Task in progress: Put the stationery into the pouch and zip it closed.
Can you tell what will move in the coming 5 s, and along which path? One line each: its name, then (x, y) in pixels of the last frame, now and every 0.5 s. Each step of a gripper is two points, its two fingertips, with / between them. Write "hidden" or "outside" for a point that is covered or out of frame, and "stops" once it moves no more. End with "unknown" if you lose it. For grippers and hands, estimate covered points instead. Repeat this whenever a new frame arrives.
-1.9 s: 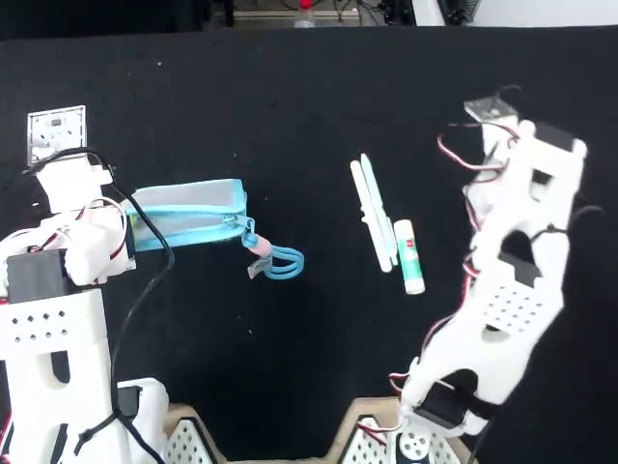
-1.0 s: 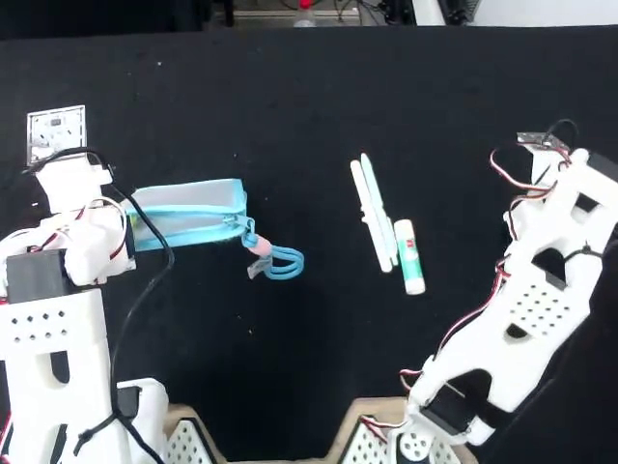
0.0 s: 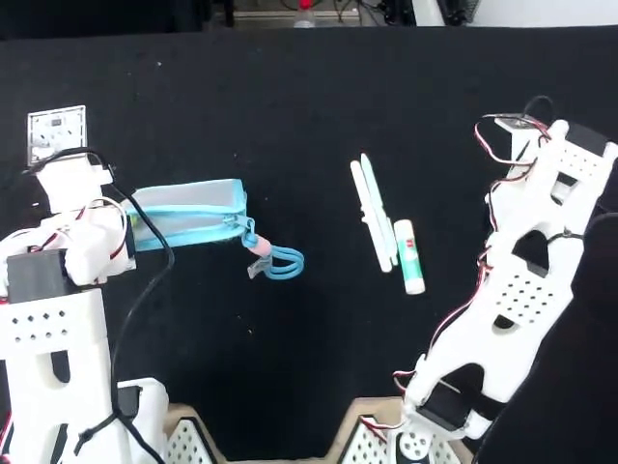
pale pink eraser: hidden hidden hidden hidden hidden (315, 218) (214, 218) (186, 235) (184, 213) hidden hidden
right gripper: (491, 243)/(522, 246) (492, 247)/(516, 248) (519, 233)/(539, 234) (503, 220)/(526, 219) (442, 208)/(468, 202) (292, 216)/(317, 195) (190, 217)/(206, 192) (168, 240)/(182, 214) (167, 216)/(182, 193) (203, 200)/(228, 180) (266, 190)/(303, 172)

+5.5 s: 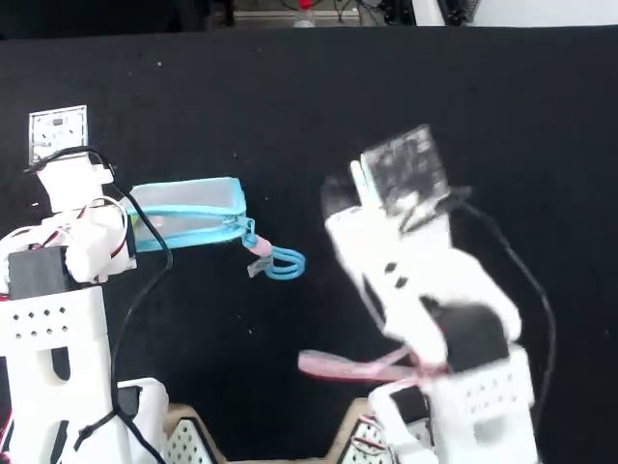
green and white glue stick: hidden (409, 256) (412, 257) (422, 253) (426, 219) (406, 221) (408, 222) (413, 225) (417, 222) (363, 220) (295, 217)
right gripper: (328, 181)/(378, 164) (388, 222)/(431, 215) (398, 243)/(433, 239) (410, 232)/(432, 230) (412, 202)/(433, 195) (389, 211)/(412, 201) (390, 214)/(417, 204) (397, 215)/(418, 208) (399, 203)/(421, 197) (342, 204)/(365, 190) (270, 209)/(294, 185)

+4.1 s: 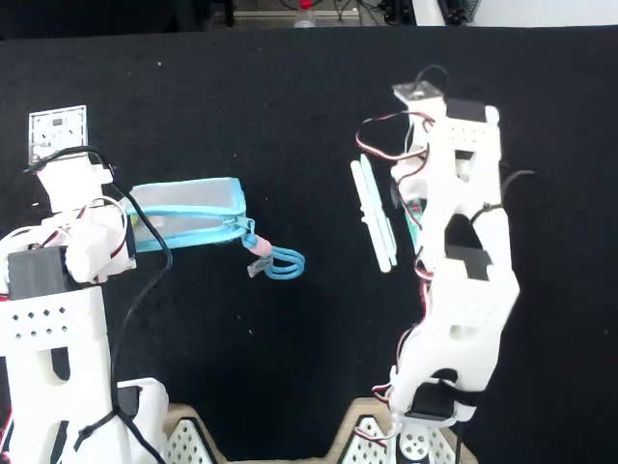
green and white glue stick: (417, 221) (349, 219) (281, 217) (214, 227) (187, 232) (183, 228) hidden hidden hidden hidden hidden
right gripper: (400, 200)/(422, 194) (328, 205)/(351, 189) (256, 211)/(280, 184) (188, 228)/(210, 196) (165, 237)/(184, 208) (164, 234)/(186, 203) (167, 231)/(193, 195) (170, 227)/(201, 188) (273, 189)/(316, 167) (345, 179)/(389, 169) (355, 197)/(385, 190)

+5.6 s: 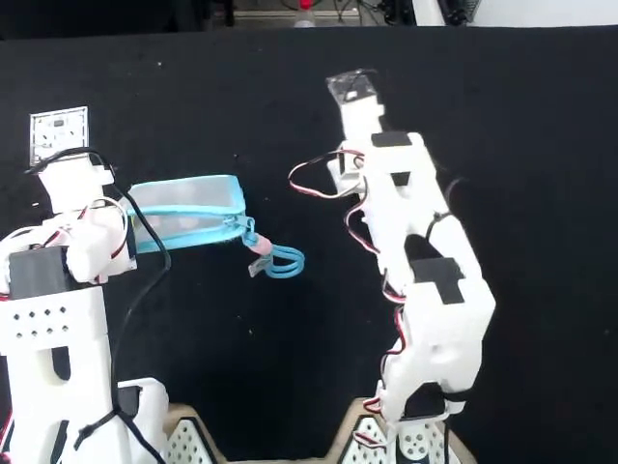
white pen: (371, 217) (371, 217) (374, 209) (397, 209) hidden hidden hidden hidden hidden (273, 220) (257, 216)
right gripper: (355, 198)/(377, 191) (355, 197)/(372, 191) (360, 189)/(376, 185) (401, 199)/(417, 195) (473, 238)/(489, 238) (479, 236)/(495, 237) (485, 235)/(501, 236) (425, 222)/(444, 219) (349, 205)/(371, 197) (272, 189)/(298, 175) (243, 185)/(268, 170)

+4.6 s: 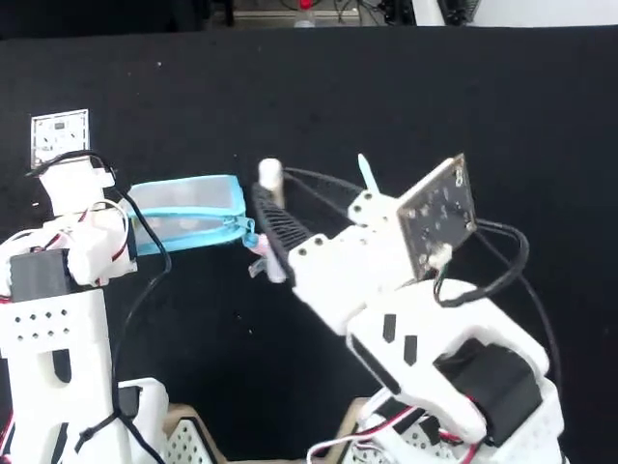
white pen: (273, 220) (253, 214) (233, 208) (212, 202) (199, 220) (185, 238) (180, 235) (176, 228) (173, 223) stops
right gripper: (257, 186)/(283, 171) (239, 185)/(264, 170) (221, 185)/(246, 169) (204, 185)/(227, 167) (193, 227)/(207, 204) (182, 269)/(187, 240) (177, 277)/(192, 237) (184, 266)/(210, 220) (249, 214)/(272, 187) (353, 182)/(393, 172) (359, 176)/(394, 171)

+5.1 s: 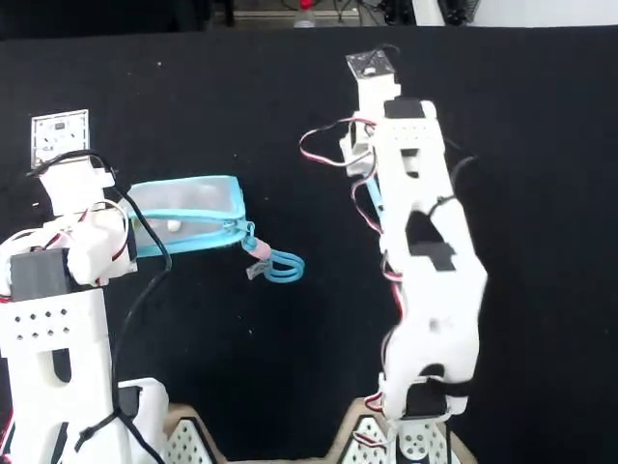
light blue pen: (380, 209) (380, 209) (373, 219) (367, 229) (367, 250) (373, 279) (366, 275) (365, 250) (338, 223) (267, 218) (216, 222)
right gripper: (358, 175)/(392, 169) (362, 182)/(378, 177) (356, 195)/(371, 189) (350, 209)/(364, 201) (350, 231)/(363, 223) (354, 260)/(367, 251) (346, 257)/(359, 248) (342, 228)/(359, 218) (320, 201)/(343, 187) (265, 209)/(287, 190) (215, 221)/(233, 200)

